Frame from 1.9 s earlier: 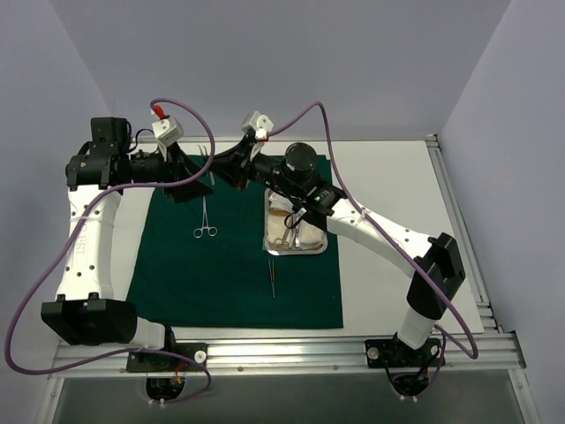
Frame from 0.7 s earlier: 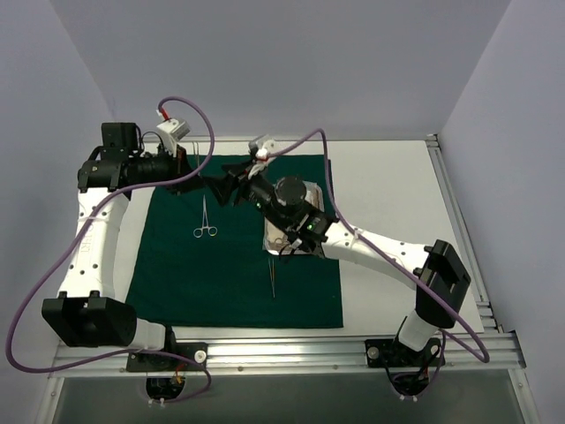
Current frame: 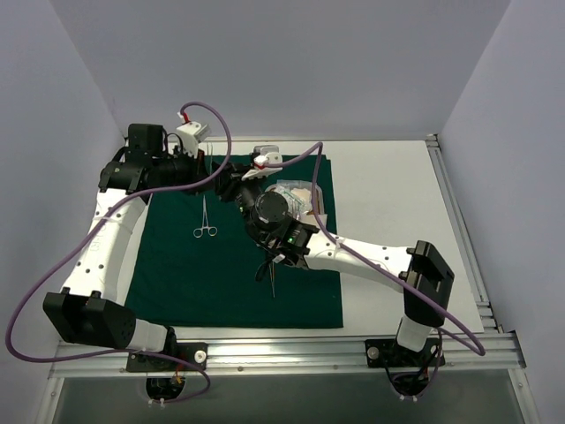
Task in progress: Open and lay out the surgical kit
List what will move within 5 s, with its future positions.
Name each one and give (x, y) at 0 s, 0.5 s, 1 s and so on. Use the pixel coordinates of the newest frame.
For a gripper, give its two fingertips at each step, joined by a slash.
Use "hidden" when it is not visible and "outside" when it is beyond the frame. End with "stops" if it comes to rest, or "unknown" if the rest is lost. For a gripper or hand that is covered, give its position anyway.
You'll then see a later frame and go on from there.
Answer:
short steel tweezers: (210, 164) (212, 166) (215, 167) (236, 183) (272, 243) (280, 251) (268, 221) (248, 207) (244, 207) (244, 204) (246, 200)
robot's left gripper: (215, 184)/(215, 184) (218, 185)/(218, 185) (218, 187)/(218, 187) (212, 187)/(221, 193) (201, 202)/(212, 212) (207, 213)/(215, 221) (235, 221)/(239, 232) (248, 205)/(247, 218) (248, 210)/(248, 211) (248, 209)/(248, 209) (251, 204)/(251, 204)
robot's right gripper: (214, 161)/(223, 160) (215, 157)/(224, 156) (211, 156)/(217, 156) (221, 166)/(224, 165) (263, 220)/(266, 220) (284, 261)/(286, 261) (266, 201)/(268, 200) (238, 196)/(240, 193) (236, 193)/(238, 191) (236, 191)/(244, 185) (240, 192)/(251, 190)

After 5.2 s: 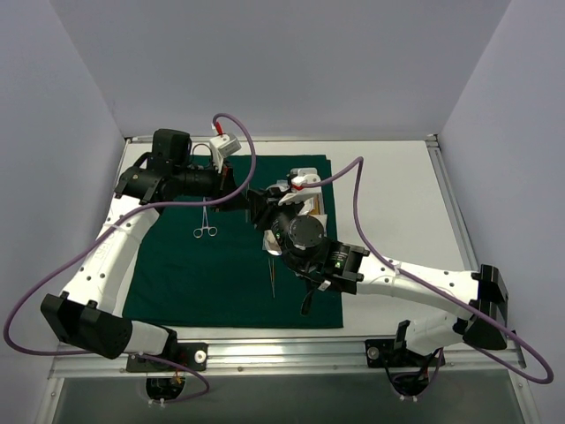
short steel tweezers: (247, 200) (246, 198) (245, 196) (245, 196) (257, 207) (279, 241) (283, 278) stops
robot's left gripper: (251, 204)/(251, 204) (253, 204)/(253, 204) (250, 200)/(250, 200) (251, 202)/(251, 202) (249, 201)/(254, 208) (211, 203)/(223, 218) (207, 209)/(219, 222) (206, 208)/(218, 222) (205, 208)/(217, 222) (205, 209)/(217, 223) (192, 212)/(205, 221)
robot's right gripper: (249, 190)/(258, 189) (247, 193)/(254, 192) (245, 184)/(250, 184) (242, 182)/(248, 181) (248, 182)/(251, 182) (282, 237)/(285, 237) (279, 266)/(282, 266) (279, 266)/(282, 266) (276, 263)/(284, 263) (273, 259)/(283, 259) (299, 208)/(307, 209)

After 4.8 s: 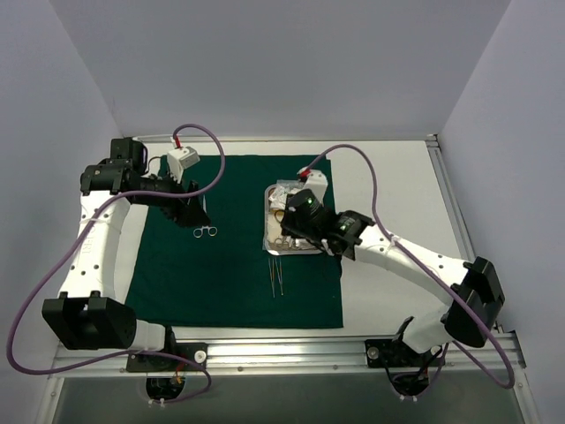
long steel tweezers: (298, 227) (298, 227) (298, 227) (297, 227) (297, 226) (281, 207) (249, 192) (225, 190) (223, 190) (224, 195) (229, 197)
robot's left gripper: (197, 209)/(210, 220) (188, 211)/(202, 219) (188, 212)/(202, 220) (190, 213)/(203, 221) (190, 214)/(203, 220) (195, 216)/(205, 222) (215, 187)/(218, 208) (233, 191)/(232, 209) (232, 201)/(232, 201) (228, 210)/(228, 210) (229, 207)/(229, 207)
robot's right gripper: (283, 224)/(292, 224) (300, 209)/(306, 209) (299, 211)/(304, 210) (296, 216)/(301, 216) (295, 211)/(299, 211) (289, 198)/(292, 198) (236, 168)/(238, 166) (219, 175)/(221, 173) (216, 178)/(218, 174) (225, 182)/(237, 177) (223, 187)/(234, 185)

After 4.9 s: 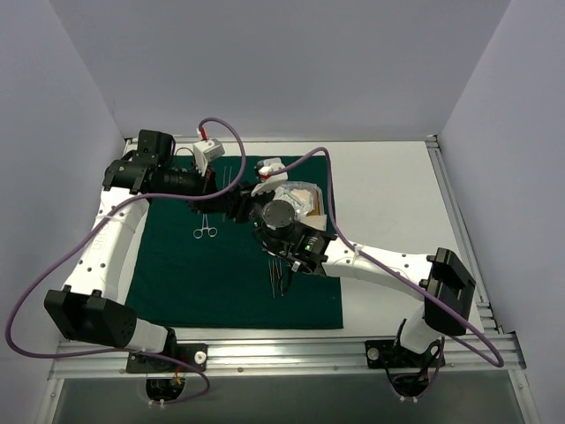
long steel tweezers: (226, 194) (248, 218) (270, 242) (290, 264) (291, 275) stops
robot's left gripper: (229, 207)/(229, 207) (227, 205)/(227, 205) (219, 205)/(230, 219) (205, 210)/(217, 223) (205, 212)/(217, 225) (206, 213)/(217, 225) (206, 212)/(217, 225) (207, 214)/(217, 226) (205, 214)/(216, 226) stops
robot's right gripper: (223, 188)/(235, 185) (223, 185)/(227, 185) (260, 193)/(263, 193) (288, 260)/(291, 260) (289, 271)/(291, 272) (289, 274)/(292, 274) (287, 274)/(293, 274) (284, 265)/(295, 265) (298, 215)/(303, 215) (296, 223)/(302, 223) (292, 225)/(298, 225)

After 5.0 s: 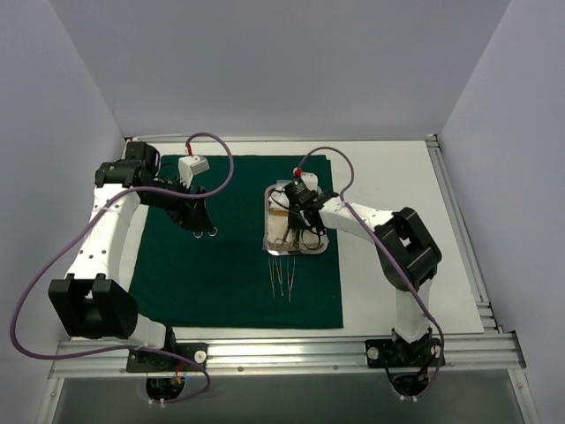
slim steel tweezers: (294, 227) (294, 227) (294, 227) (294, 227) (293, 227) (292, 226) (285, 208) (279, 191) (239, 177) (225, 174) (222, 176)
robot's left gripper: (202, 217)/(213, 227) (202, 217)/(213, 227) (203, 217)/(214, 228) (203, 218)/(214, 228) (203, 218)/(214, 228) (203, 218)/(214, 228) (203, 218)/(214, 228) (203, 218)/(214, 228) (222, 198)/(227, 215) (228, 189)/(228, 202) (229, 196)/(229, 196)
robot's right gripper: (292, 225)/(298, 225) (286, 216)/(292, 216) (289, 218)/(295, 217) (290, 216)/(295, 215) (288, 216)/(294, 216) (288, 217)/(292, 216) (285, 208)/(289, 208) (274, 185)/(278, 185) (230, 165)/(233, 162) (219, 168)/(221, 164) (216, 172)/(217, 168)

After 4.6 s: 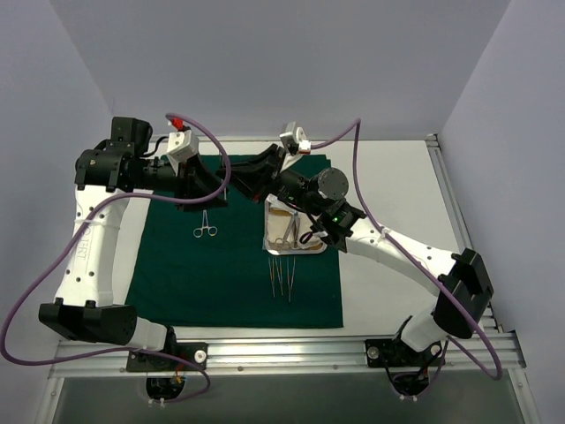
slim steel tweezers: (223, 174) (222, 176) (221, 178) (225, 178) (229, 178) (233, 180) (291, 244) (301, 277) stops
robot's left gripper: (229, 190)/(229, 202) (229, 197)/(229, 197) (223, 200)/(223, 200) (225, 196)/(225, 196) (228, 197)/(228, 197) (225, 196)/(232, 201) (201, 202)/(215, 214) (201, 206)/(214, 217) stops
robot's right gripper: (218, 170)/(220, 166) (216, 173)/(218, 169) (230, 176)/(242, 172) (227, 175)/(239, 174) (223, 170)/(235, 169) (228, 172)/(231, 172) (288, 233)/(291, 233) (299, 272)/(302, 272) (298, 277)/(301, 278) (295, 275)/(301, 275) (298, 275)/(305, 275)

